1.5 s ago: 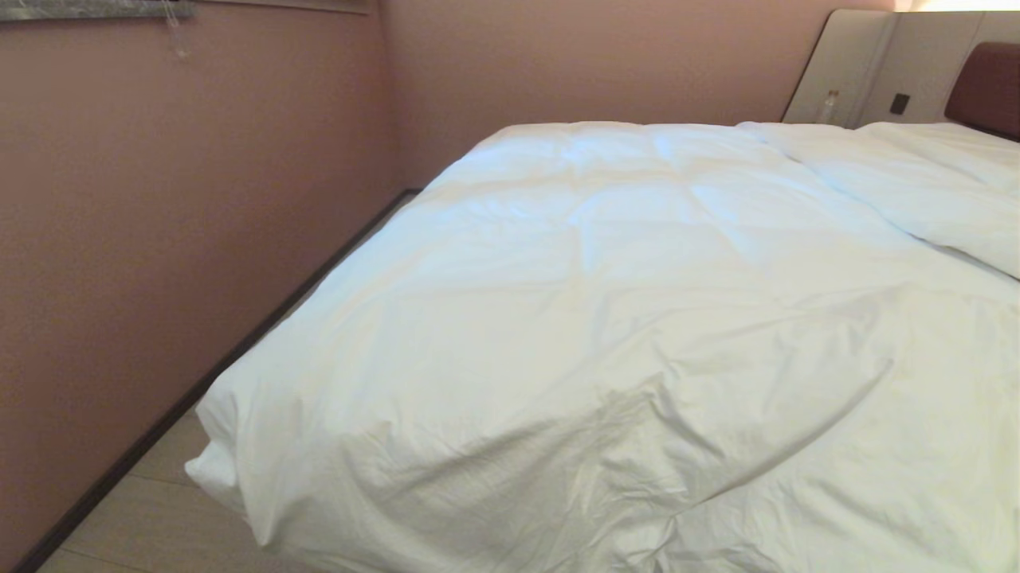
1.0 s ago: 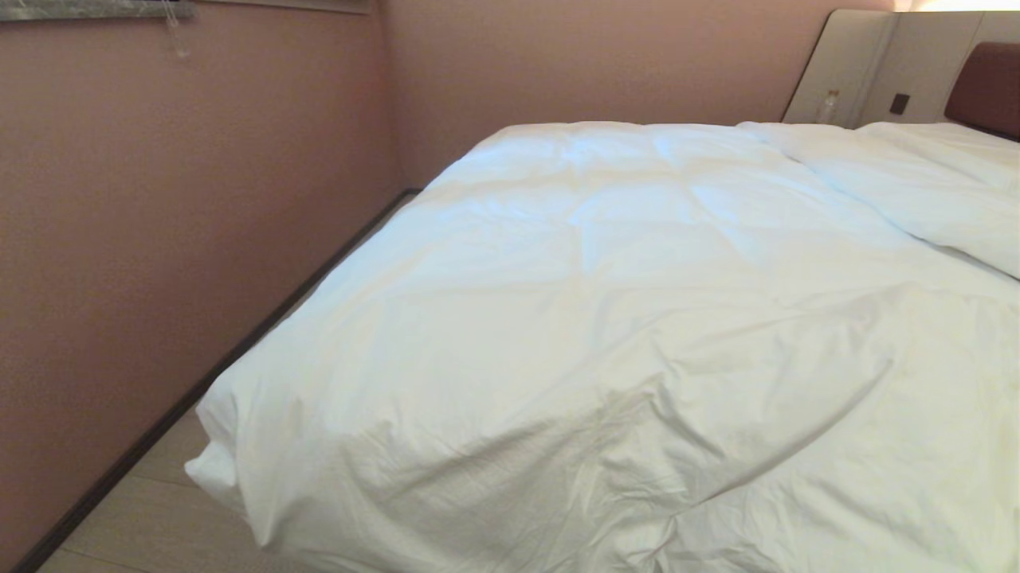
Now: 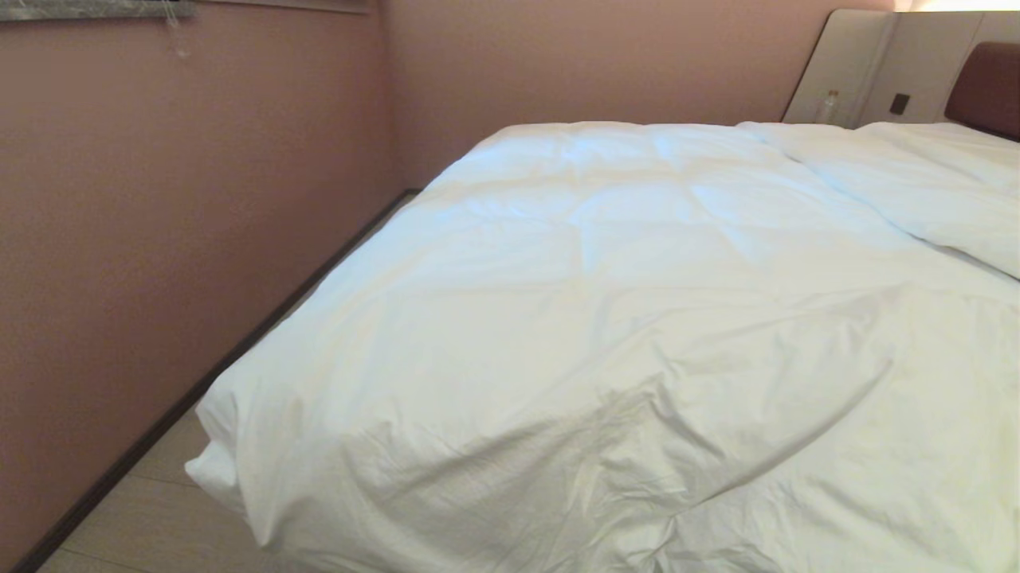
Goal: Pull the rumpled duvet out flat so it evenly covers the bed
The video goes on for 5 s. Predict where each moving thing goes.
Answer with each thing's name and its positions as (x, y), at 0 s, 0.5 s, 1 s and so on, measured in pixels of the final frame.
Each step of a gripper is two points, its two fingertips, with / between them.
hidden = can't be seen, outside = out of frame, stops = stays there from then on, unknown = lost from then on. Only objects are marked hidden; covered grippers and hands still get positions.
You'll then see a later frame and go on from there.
white duvet: (641, 353) (641, 353) (641, 353) (628, 356) (614, 358) (585, 360) (559, 361) (545, 361) (547, 352) (547, 338) (540, 338)

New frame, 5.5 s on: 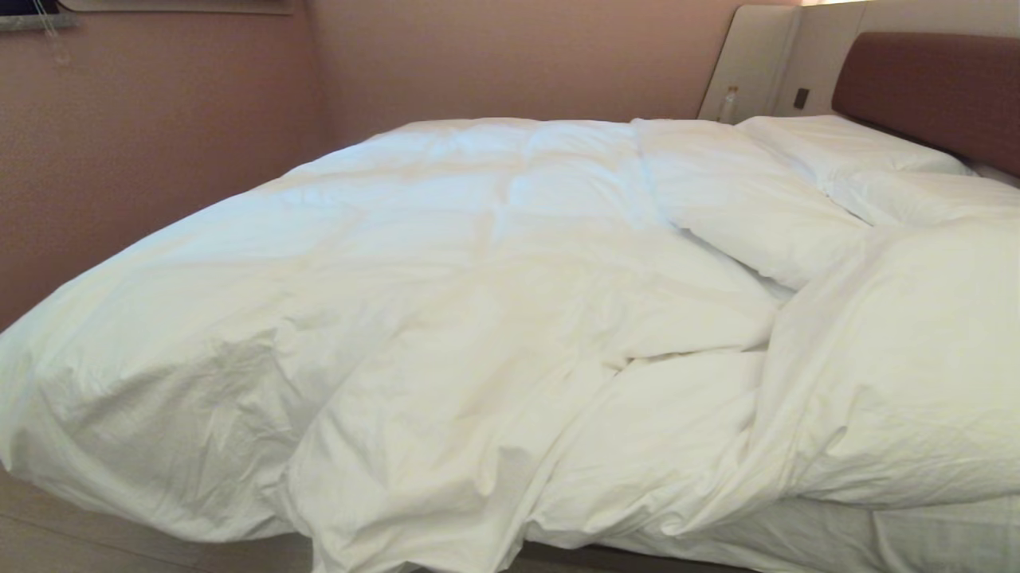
robot's right gripper: outside outside outside outside outside outside outside outside outside (894, 227)/(895, 227) (856, 256)/(856, 256)

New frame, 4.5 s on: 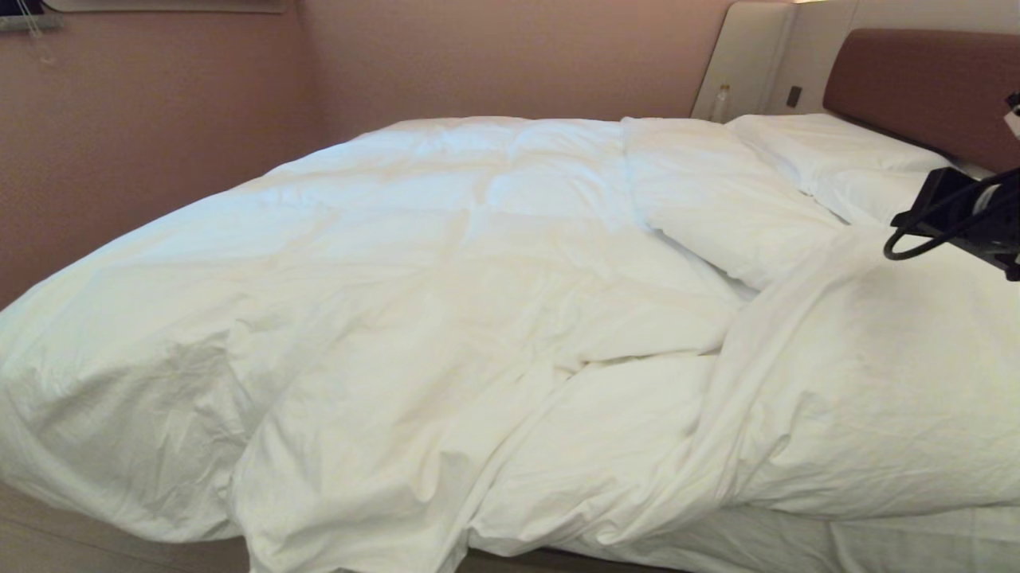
robot's right gripper: (890, 229)/(890, 229) (855, 257)/(855, 257) (844, 246)/(867, 257) (806, 234)/(862, 261) (781, 235)/(855, 265) (786, 244)/(876, 269) (756, 259)/(848, 280) (759, 272)/(855, 289) (764, 289)/(861, 301) (774, 308)/(872, 314) (789, 312)/(855, 315)

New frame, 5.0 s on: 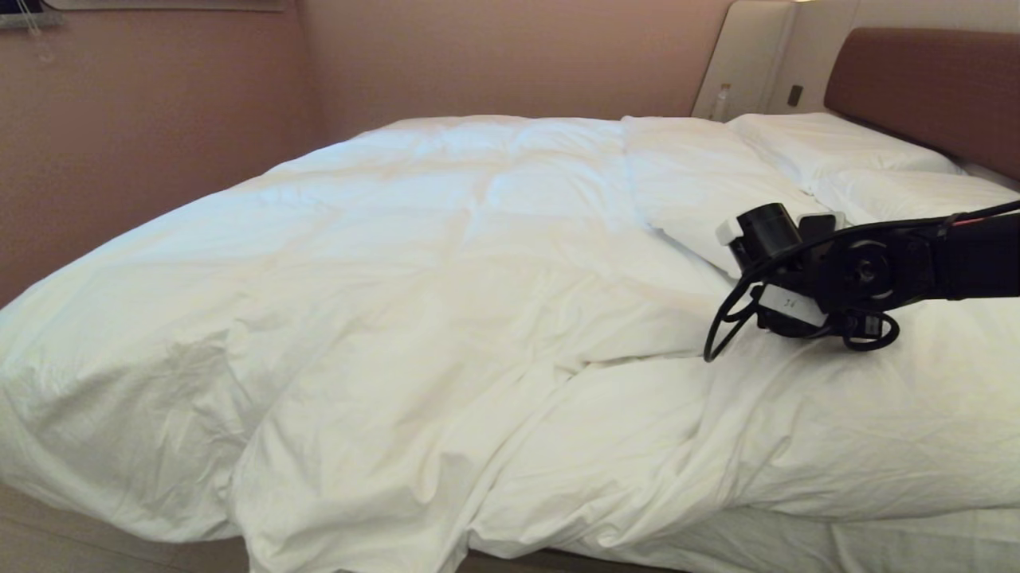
white duvet: (520, 341) (521, 341) (522, 342) (523, 343) (526, 351) (529, 357) (532, 363) stops
robot's right gripper: (789, 312)/(855, 315) (828, 308)/(828, 308) (871, 303)/(871, 303) (995, 312)/(996, 312) outside outside outside outside outside outside outside

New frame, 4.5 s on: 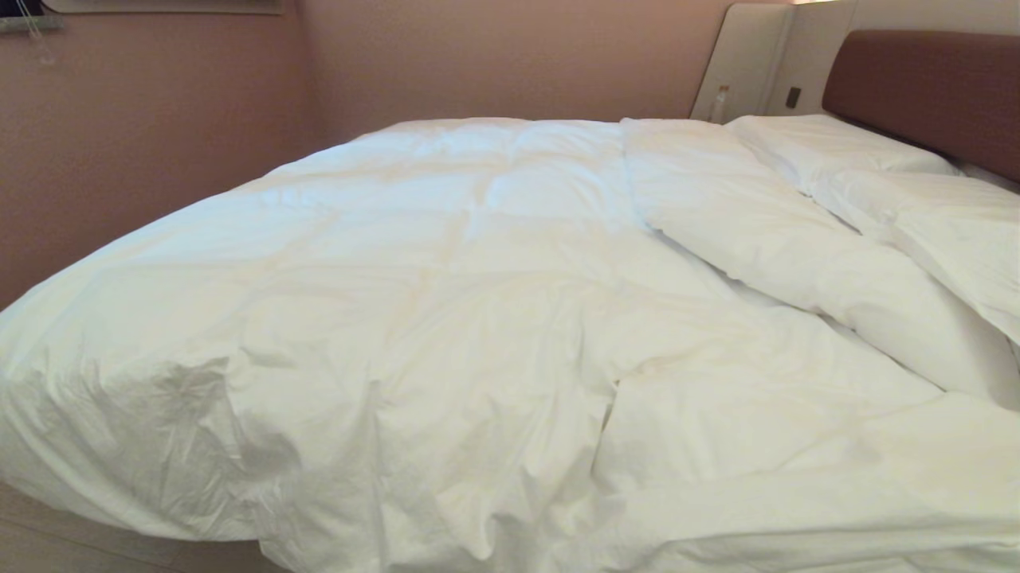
robot's right gripper: outside outside (987, 205)/(990, 205) (929, 177)/(929, 177) (918, 138)/(919, 139) (889, 161)/(889, 161) (881, 194)/(890, 193) (875, 192)/(937, 183) (859, 217)/(935, 202) (863, 234)/(943, 222) (884, 236)/(967, 230)

